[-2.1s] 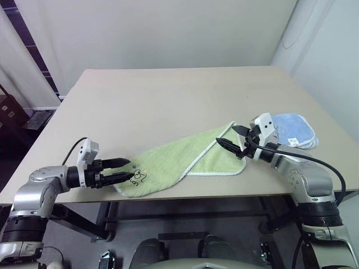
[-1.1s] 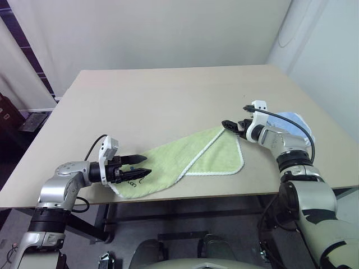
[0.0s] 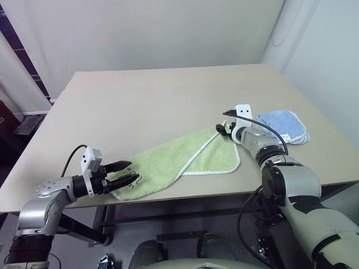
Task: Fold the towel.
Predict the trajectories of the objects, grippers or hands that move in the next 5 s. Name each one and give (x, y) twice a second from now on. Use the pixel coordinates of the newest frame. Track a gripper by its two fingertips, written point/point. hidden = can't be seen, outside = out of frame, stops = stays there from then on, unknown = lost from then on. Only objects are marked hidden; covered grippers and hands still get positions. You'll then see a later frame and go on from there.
green towel: (175, 162) (175, 161) (176, 158) (184, 131) (196, 106) (204, 90) (212, 69) (198, 57) (195, 91) (193, 120) (190, 123)
left gripper: (132, 163)/(140, 175) (131, 157)/(138, 169) (133, 149)/(141, 161) (150, 149)/(156, 164) (162, 150)/(168, 166) (157, 140)/(165, 153) (151, 127)/(160, 138) (156, 129)/(165, 140) (150, 124)/(160, 135) (146, 121)/(156, 133) (136, 123)/(144, 137)
right gripper: (216, 126)/(228, 124) (219, 122)/(225, 121) (222, 115)/(225, 113) (220, 65)/(224, 63) (230, 30)/(233, 28) (240, 16)/(243, 13) outside outside outside (231, 70)/(234, 68) (229, 75)/(232, 73)

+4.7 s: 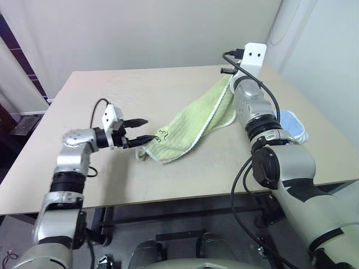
green towel: (194, 123) (187, 123) (188, 124) (188, 124) (188, 124) (188, 124) (188, 124) (188, 124) (186, 121) (181, 110) (177, 86)
left gripper: (149, 121)/(156, 137) (127, 124)/(137, 137) (129, 119)/(136, 136) (138, 126)/(143, 145) (148, 137)/(155, 154) (143, 135)/(153, 150) (142, 139)/(149, 154) (142, 143)/(146, 152) (137, 139)/(140, 142) (123, 103)/(126, 105) (111, 66)/(113, 67)
right gripper: (233, 73)/(236, 72) (227, 76)/(230, 74) (224, 78)/(226, 77) (223, 80)/(225, 78) (224, 81)/(227, 79) (224, 82)/(227, 81) (224, 83)/(227, 82) (224, 84)/(227, 82) (227, 82)/(230, 81) (240, 73)/(242, 71) (250, 56)/(254, 54)

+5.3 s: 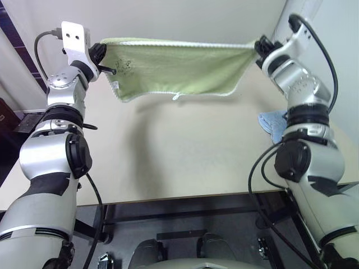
green towel: (174, 68) (181, 120) (185, 145) (185, 155) (185, 155) (185, 151) stops
left gripper: (104, 44)/(107, 45) (116, 113)/(119, 115) (106, 150)/(108, 153) (106, 156)/(108, 158) (114, 144)/(117, 146) (120, 132)/(123, 133) (117, 128)/(124, 130) (114, 123)/(125, 127) (123, 120)/(132, 127) (137, 134)/(144, 143) (138, 136)/(146, 145)
right gripper: (256, 43)/(260, 39) (258, 117)/(261, 115) (258, 163)/(261, 163) (255, 173)/(258, 173) (251, 157)/(253, 157) (246, 136)/(249, 136) (242, 127)/(246, 128) (239, 118)/(243, 121) (228, 130)/(231, 140) (227, 155)/(229, 171) (237, 150)/(240, 166)

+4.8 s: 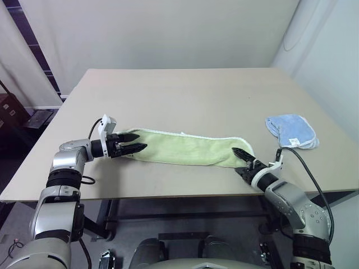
green towel: (182, 150) (183, 150) (190, 144) (175, 147) (172, 147) (168, 148) (167, 148) (166, 148) stops
left gripper: (140, 136)/(148, 145) (135, 137)/(143, 146) (132, 135)/(141, 143) (131, 132)/(140, 140) (139, 127)/(146, 135) (148, 122)/(152, 130) (170, 132)/(173, 137) (183, 151)/(185, 153) (159, 154)/(162, 152) (120, 162)/(127, 154) (115, 161)/(121, 147)
right gripper: (232, 148)/(234, 169) (244, 152)/(248, 162) (255, 137)/(257, 141) (213, 137)/(216, 139) (208, 133)/(216, 132) (202, 130)/(215, 124) (202, 133)/(210, 129) (197, 145)/(201, 144) (192, 143)/(195, 143) (187, 138)/(190, 138) (190, 136)/(193, 135)

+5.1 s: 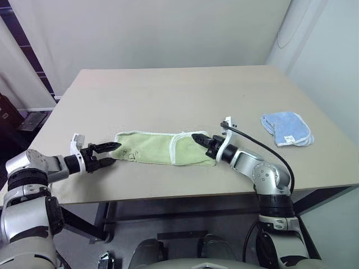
green towel: (164, 149) (164, 148) (165, 148) (170, 147) (180, 147) (188, 146) (190, 147) (191, 147) stops
left gripper: (116, 160)/(122, 145) (117, 157)/(122, 142) (122, 150)/(125, 143) (135, 139)/(138, 137) (171, 145)/(173, 143) (201, 149)/(204, 147) (192, 144)/(195, 145) (187, 144)/(190, 147) (176, 135)/(181, 140) (166, 136)/(171, 136) (173, 152)/(182, 145)
right gripper: (191, 135)/(194, 134) (194, 135)/(197, 134) (198, 135)/(200, 135) (203, 134)/(206, 134) (216, 133)/(219, 134) (227, 132)/(229, 134) (205, 130)/(208, 130) (186, 137)/(189, 136) (190, 131)/(196, 128) (194, 122)/(203, 118) (196, 127)/(200, 128)

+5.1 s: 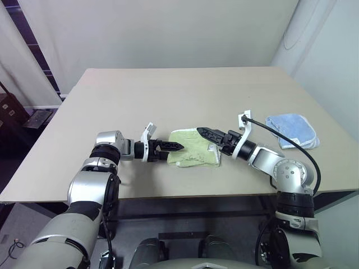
green towel: (194, 147) (190, 147) (197, 149) (205, 150) (204, 145) (177, 126) (103, 107) (90, 132) stops
left gripper: (174, 155)/(185, 147) (165, 153)/(175, 146) (178, 154)/(186, 149) (192, 155)/(197, 153) (193, 149)/(197, 147) (166, 125)/(169, 123) (101, 110)/(103, 107) (93, 144)/(95, 137) (93, 152)/(93, 137) (105, 148)/(110, 146) (144, 122)/(153, 136)
right gripper: (196, 128)/(199, 129) (197, 133)/(199, 135) (200, 132)/(203, 133) (204, 130)/(207, 131) (209, 126)/(211, 127) (213, 119)/(216, 121) (205, 121)/(207, 122) (197, 126)/(200, 127) (197, 129)/(200, 131) (203, 132)/(208, 131) (214, 133)/(229, 125)

